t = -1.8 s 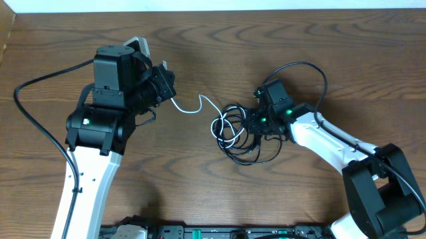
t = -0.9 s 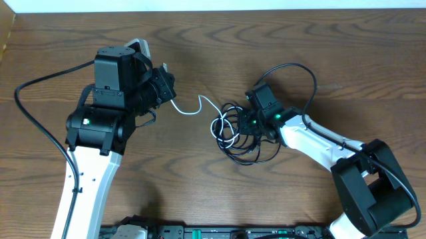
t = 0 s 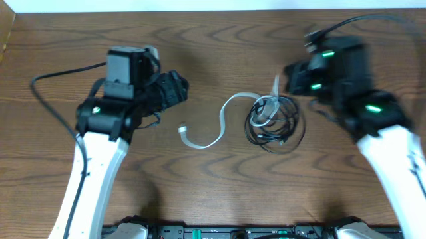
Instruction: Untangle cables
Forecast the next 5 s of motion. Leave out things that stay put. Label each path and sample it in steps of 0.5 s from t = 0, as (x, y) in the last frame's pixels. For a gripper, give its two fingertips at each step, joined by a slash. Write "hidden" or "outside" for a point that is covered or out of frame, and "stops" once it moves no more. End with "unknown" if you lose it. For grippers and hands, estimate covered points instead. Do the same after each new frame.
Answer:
white cable: (238, 116) (249, 110) (254, 108) (254, 108) (254, 108) (253, 107) (254, 103) (264, 80) (279, 47) (281, 58) (282, 63)
black cable: (275, 125) (276, 125) (276, 124) (276, 124) (276, 124) (276, 124) (274, 123) (271, 100) (269, 53) (275, 75) (278, 85)
black cable: (273, 120) (275, 120) (276, 119) (276, 119) (276, 119) (276, 120) (274, 118) (271, 96) (269, 51) (275, 71) (277, 81)
robot's left gripper: (169, 91)/(188, 84) (205, 94)/(224, 90) (205, 91)/(224, 87) (197, 91)/(217, 86) (197, 92)/(216, 87) (197, 92)/(216, 87) (197, 92)/(216, 87) (201, 96)/(220, 92) (226, 90)/(245, 89) (243, 99)/(260, 98) (265, 98)/(282, 102)
robot's right gripper: (288, 67)/(288, 67) (313, 68)/(313, 68) (281, 89)/(300, 92) (260, 103)/(274, 104) (260, 92)/(275, 93) (260, 89)/(274, 89) (257, 98)/(257, 98) (277, 31)/(277, 31) (289, 26)/(289, 26) (292, 21)/(292, 21) (292, 23)/(292, 23)

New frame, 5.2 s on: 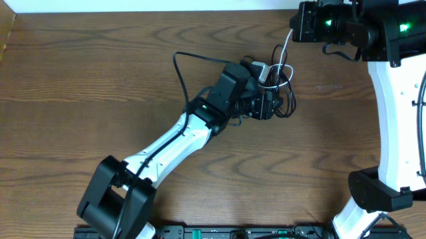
white cable: (282, 64) (286, 60) (286, 59) (297, 66) (301, 83) (276, 99) (171, 105) (192, 109) (242, 116) (260, 117) (257, 117)
black cable: (278, 86) (280, 85) (260, 90) (227, 108) (200, 101) (167, 99) (125, 115) (165, 115) (211, 117) (222, 119) (218, 121)
black cable: (277, 82) (279, 81) (259, 83) (226, 95) (205, 97) (175, 100) (125, 106) (166, 105) (216, 103) (228, 106) (224, 108)
robot's left gripper: (267, 95)/(284, 100) (268, 92)/(284, 98) (270, 97)/(271, 97) (206, 70)/(207, 70) (149, 59)/(150, 59) (90, 65)/(91, 64) (113, 63)/(114, 63) (198, 65)/(199, 65) (240, 73)/(241, 73) (221, 76)/(223, 76) (211, 79)/(212, 79)
robot's right gripper: (292, 23)/(292, 23) (290, 25)/(290, 25) (296, 33)/(296, 33) (372, 44)/(372, 44) outside outside (417, 73)/(417, 73) (401, 70)/(401, 70) (402, 73)/(402, 73) (316, 84)/(329, 87) (259, 92)/(283, 85)

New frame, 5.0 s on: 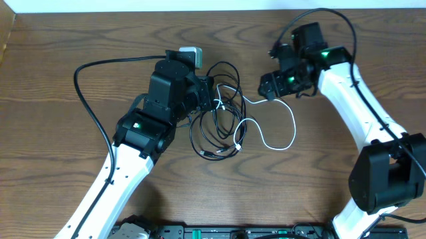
white cable: (257, 117) (255, 117) (255, 117) (255, 117) (254, 116) (251, 113) (282, 83) (356, 71) (387, 88) (409, 99) (421, 172)
black cable: (218, 121) (216, 121) (216, 121) (216, 121) (216, 121) (216, 121) (230, 117) (243, 110) (217, 110) (219, 110) (221, 111)
black cable: (224, 108) (222, 108) (222, 108) (222, 109) (222, 109) (222, 109) (236, 105) (251, 93) (225, 86) stops
robot's left gripper: (211, 79)/(212, 79) (199, 79)/(200, 79) (198, 81)/(200, 81) (198, 82)/(200, 82) (198, 83)/(199, 83) (198, 83)/(199, 83) (198, 92)/(200, 92) (170, 87)/(172, 87) (165, 88)/(167, 88) (184, 87)/(186, 86) (199, 90)/(200, 90)
robot's right gripper: (259, 92)/(283, 85) (259, 100)/(279, 86) (256, 109)/(273, 95) (253, 106)/(265, 95) (253, 110)/(264, 100) (255, 104)/(255, 104) (303, 19)/(303, 19) outside outside outside outside

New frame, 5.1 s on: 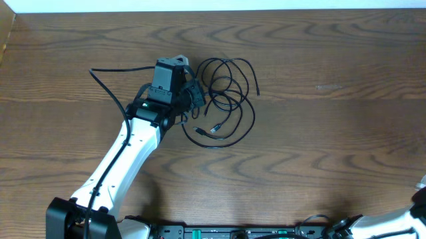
white cable: (423, 182) (420, 173) (420, 169) (422, 173) (423, 175) hidden hidden hidden hidden hidden hidden
robot's left gripper: (201, 90)/(202, 89) (213, 92)/(215, 91) (215, 92)/(217, 91) (216, 90)/(217, 90) (217, 91)/(219, 91) (214, 94)/(222, 93) (217, 95)/(225, 94) (209, 86)/(219, 86) (166, 96)/(177, 93) (165, 98)/(176, 96) (164, 99)/(175, 97)
robot's right gripper: outside outside outside outside outside outside (407, 81)/outside (300, 101)/(327, 101) (253, 119)/(279, 108) (246, 117)/(271, 104) (237, 114)/(261, 99)

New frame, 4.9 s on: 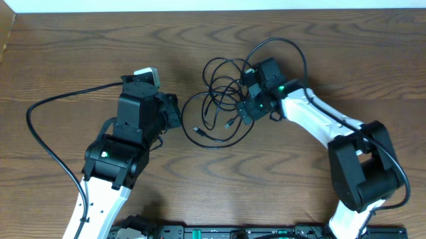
black cable: (223, 112) (221, 111) (220, 112) (220, 110) (229, 100) (273, 92) (297, 95) (306, 97) (303, 99) (302, 102) (302, 106)
black cable: (227, 88) (225, 88) (223, 87) (222, 86) (226, 80) (257, 66) (282, 67) (291, 69) (290, 73) (291, 100) (294, 143)
robot's left gripper: (164, 99)/(175, 97) (164, 102)/(175, 99) (164, 102)/(175, 100) (163, 104)/(175, 101) (170, 104)/(185, 101) (194, 97)/(208, 96) (237, 94)/(250, 97) (251, 83)/(263, 87) (270, 89)/(281, 94) (267, 92)/(278, 96) (262, 89)/(274, 93)
robot's right gripper: (239, 113)/(263, 98) (232, 117)/(255, 101) (234, 117)/(252, 104) (242, 107)/(242, 107) (246, 68)/(246, 68) (309, 33)/(309, 33) (337, 38)/(337, 38) (323, 50)/(323, 50) (316, 57)/(316, 57) (321, 62)/(321, 62) (324, 66)/(324, 66)

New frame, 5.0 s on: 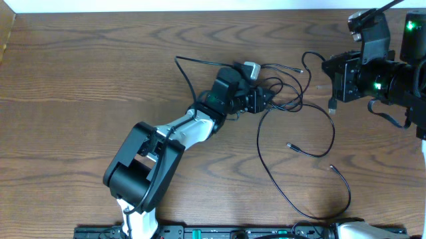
black cable: (302, 106) (302, 106) (302, 106) (302, 106) (282, 104) (263, 102) (233, 97) stops
black cable: (294, 143) (293, 143) (293, 143) (293, 143) (282, 145) (270, 146) (246, 139) (240, 136) stops
robot's left gripper: (262, 89)/(274, 93) (245, 80)/(257, 81) (256, 86)/(268, 88) (267, 101)/(268, 102) (256, 83)/(257, 83) (253, 62)/(254, 62) (214, 39)/(215, 39) (214, 40)/(215, 40) (215, 41)/(216, 41) stops
robot's right gripper: (324, 66)/(324, 66) (327, 65)/(327, 65) (326, 65)/(326, 65) (325, 66)/(325, 66) (327, 65)/(330, 65) (310, 66)/(352, 62) (271, 91)/(301, 88) (231, 113)/(258, 109) (235, 113)/(259, 112) (211, 129)/(234, 125) (200, 121)/(222, 119)

